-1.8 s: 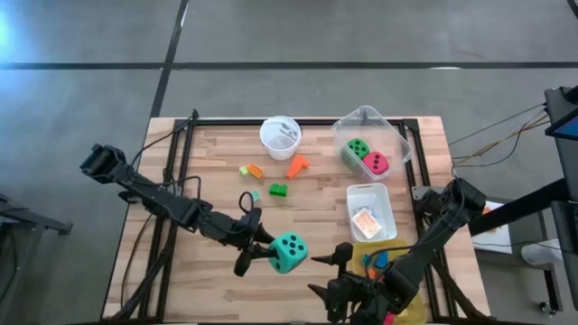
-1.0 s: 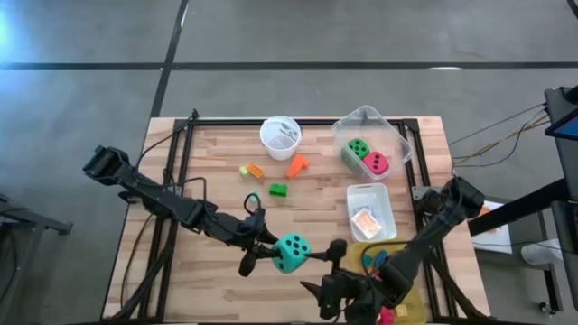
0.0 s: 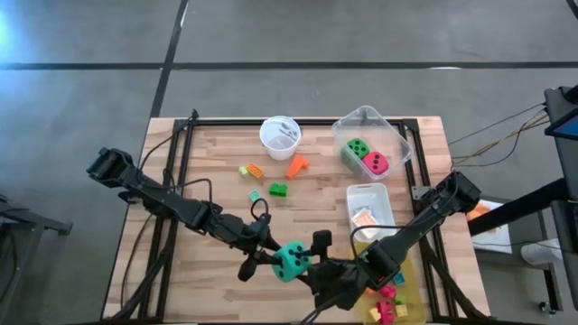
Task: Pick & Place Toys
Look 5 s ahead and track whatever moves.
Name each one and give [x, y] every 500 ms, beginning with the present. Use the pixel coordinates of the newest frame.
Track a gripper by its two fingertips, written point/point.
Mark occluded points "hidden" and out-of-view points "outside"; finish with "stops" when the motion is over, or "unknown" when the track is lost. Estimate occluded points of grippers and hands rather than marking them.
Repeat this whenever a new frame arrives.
large teal die: [292, 262] [291, 263] [304, 249] [326, 226] [338, 180] [358, 141] [373, 140] stops
robot's left gripper: [284, 257]/[282, 266] [284, 256]/[282, 266] [290, 245]/[284, 269] [280, 242]/[277, 263] [268, 231]/[271, 250] [267, 229]/[271, 248] [267, 226]/[271, 245] stops
robot's right gripper: [292, 268]/[292, 249] [293, 267]/[293, 257] [300, 265]/[300, 257] [322, 240]/[325, 233] [338, 182]/[343, 176] [357, 135]/[363, 132] [368, 140]/[372, 137] [367, 142]/[370, 139] [366, 143]/[369, 139] [360, 152]/[373, 138] [362, 153]/[378, 139]

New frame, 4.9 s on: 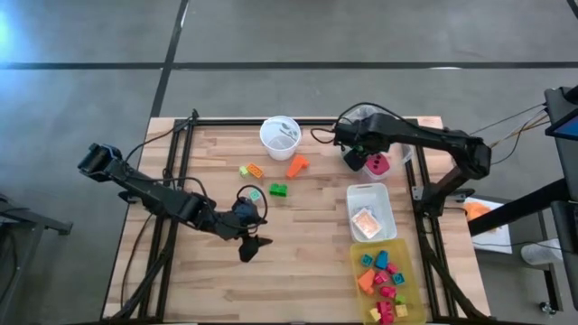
small mint block: [255, 195] [255, 195] hidden [255, 195] hidden hidden hidden hidden hidden [296, 255] [296, 256]
robot's left gripper: [267, 223]/[272, 242] [262, 210]/[271, 226] [257, 196]/[268, 211] [247, 187]/[255, 203] [247, 191]/[255, 207] [252, 190]/[258, 207] [254, 200]/[257, 206] [261, 218]/[264, 224] [295, 254]/[293, 261] [302, 254]/[300, 262] [303, 256]/[300, 264]
robot's right gripper: [363, 153]/[379, 139] [348, 160]/[365, 145] [334, 236]/[346, 215] [325, 270]/[333, 247] [325, 271]/[333, 248] [325, 271]/[333, 248] [325, 271]/[333, 248] [323, 270]/[330, 246] [300, 270]/[310, 247] [288, 266]/[299, 247] [289, 258]/[294, 248]

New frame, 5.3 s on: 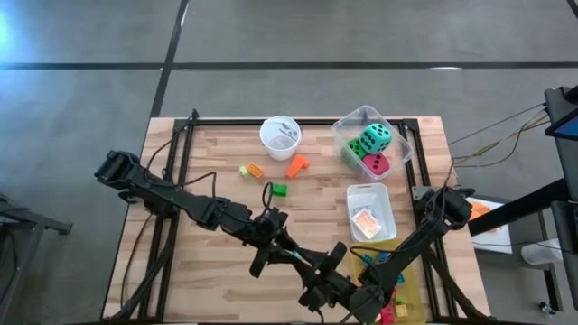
small mint block: [296, 256] [306, 262] [312, 279] [320, 290] [331, 276] hidden hidden hidden hidden hidden hidden
robot's left gripper: [303, 256]/[300, 264] [305, 248]/[297, 272] [292, 232]/[292, 253] [278, 219]/[277, 237] [264, 200]/[270, 216] [263, 192]/[271, 207] [263, 191]/[271, 206] [263, 191]/[271, 206] [263, 191]/[271, 206] [261, 190]/[269, 205] [262, 184]/[270, 199]
robot's right gripper: [290, 256]/[294, 249] [292, 258]/[296, 250] [311, 271]/[316, 263] [302, 299]/[301, 287] [353, 283]/[355, 274] [375, 298]/[376, 289] [373, 309]/[374, 301] [375, 311]/[376, 302] [375, 315]/[376, 297] [375, 318]/[377, 294] outside/[379, 300]

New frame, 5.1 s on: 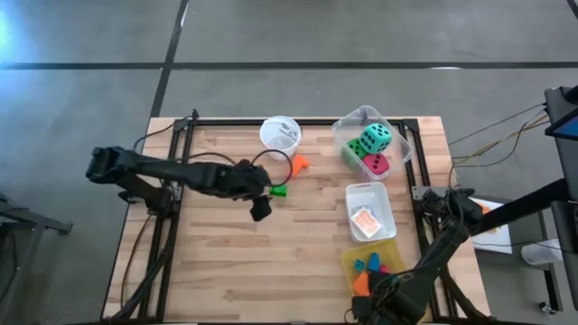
green block: [278, 190] [278, 190] [280, 190] [280, 191] [281, 191] [284, 206] [286, 253] [291, 272] stops
robot's left gripper: [264, 183]/[271, 198] [266, 182]/[272, 197] [271, 182]/[276, 197] [273, 183]/[276, 198] [273, 190]/[275, 201] [273, 200]/[276, 208] [278, 225]/[278, 226] [276, 242]/[278, 251] [266, 259]/[267, 276] [255, 280]/[251, 298] [253, 289]/[249, 300]
robot's right gripper: outside/[376, 301] [376, 302]/[375, 277] [369, 308]/[369, 282] [363, 308]/[363, 282] [358, 310]/[359, 284] [356, 311]/[357, 284] [336, 290]/[339, 265] [333, 290]/[339, 265] [303, 292]/[311, 267] [289, 282]/[296, 259] [289, 281]/[292, 258]

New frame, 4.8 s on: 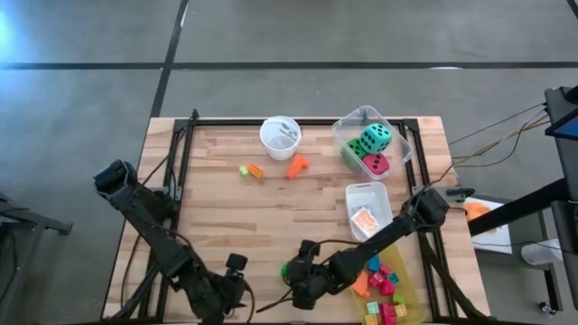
robot's right gripper: [289, 283]/[293, 260] [288, 279]/[291, 256] [288, 280]/[291, 258] [290, 280]/[292, 260] [292, 274]/[293, 265] [294, 276]/[295, 266] [315, 271]/[319, 261] [357, 282]/[362, 272] [366, 276]/[370, 267] [363, 273]/[367, 265] [357, 274]/[362, 266]

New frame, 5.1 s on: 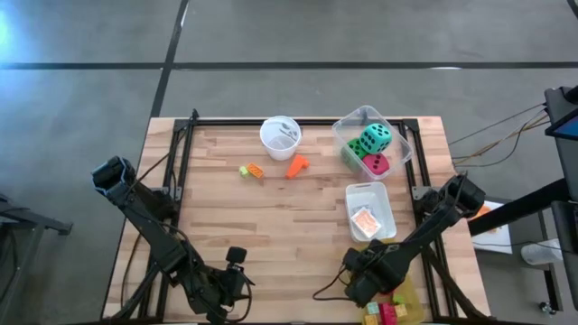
robot's left gripper: [255, 286]/[251, 297] [255, 286]/[252, 297] [255, 286]/[252, 297] [255, 286]/[252, 297] [257, 282]/[254, 294] [282, 224]/[286, 233] [283, 167]/[288, 172] [285, 169]/[295, 176] [288, 169]/[299, 180] [287, 169]/[296, 178] [293, 179]/[295, 182]
robot's right gripper: [357, 274]/[362, 266] [357, 275]/[361, 267] [356, 277]/[362, 267] [357, 282]/[365, 267] [350, 273]/[357, 255] [343, 254]/[353, 238] [345, 246]/[356, 231] stops

